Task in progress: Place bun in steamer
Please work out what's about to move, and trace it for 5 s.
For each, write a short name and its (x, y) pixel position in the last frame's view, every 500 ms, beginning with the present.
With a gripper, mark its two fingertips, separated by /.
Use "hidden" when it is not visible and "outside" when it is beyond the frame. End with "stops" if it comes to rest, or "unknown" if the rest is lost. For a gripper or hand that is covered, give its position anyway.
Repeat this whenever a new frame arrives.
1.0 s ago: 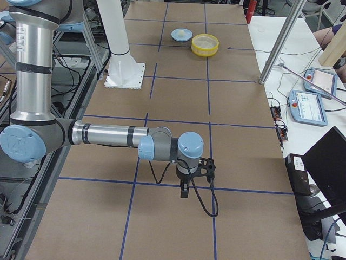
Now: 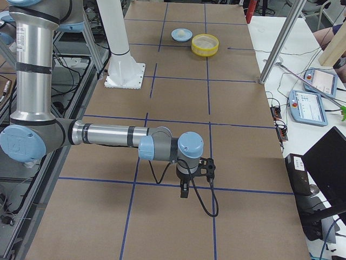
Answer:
white bun: (181, 34) (181, 34) (181, 34) (181, 34) (181, 34) (181, 34) (181, 34) (181, 33) (182, 32) (192, 29) (199, 31)
right gripper: outside outside outside (187, 26)/(187, 24) (183, 32)/(183, 30) (182, 35)/(182, 32) (181, 35)/(181, 33) (181, 35)/(181, 33) (182, 33)/(182, 31) (192, 31)/(192, 29) (199, 33)/(199, 31)

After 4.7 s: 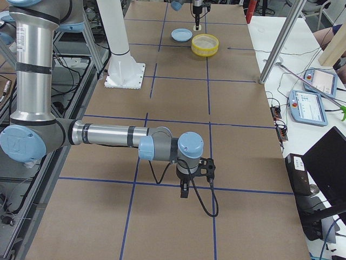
white bun: (197, 28) (199, 34) (202, 39) (203, 43) stops
right gripper: (197, 30)/(197, 28) (199, 35)/(199, 33) (202, 41)/(202, 39) (203, 44)/(203, 42) (203, 45)/(203, 43) (205, 43)/(205, 40) (209, 36)/(209, 33) (213, 30)/(213, 27) outside outside outside

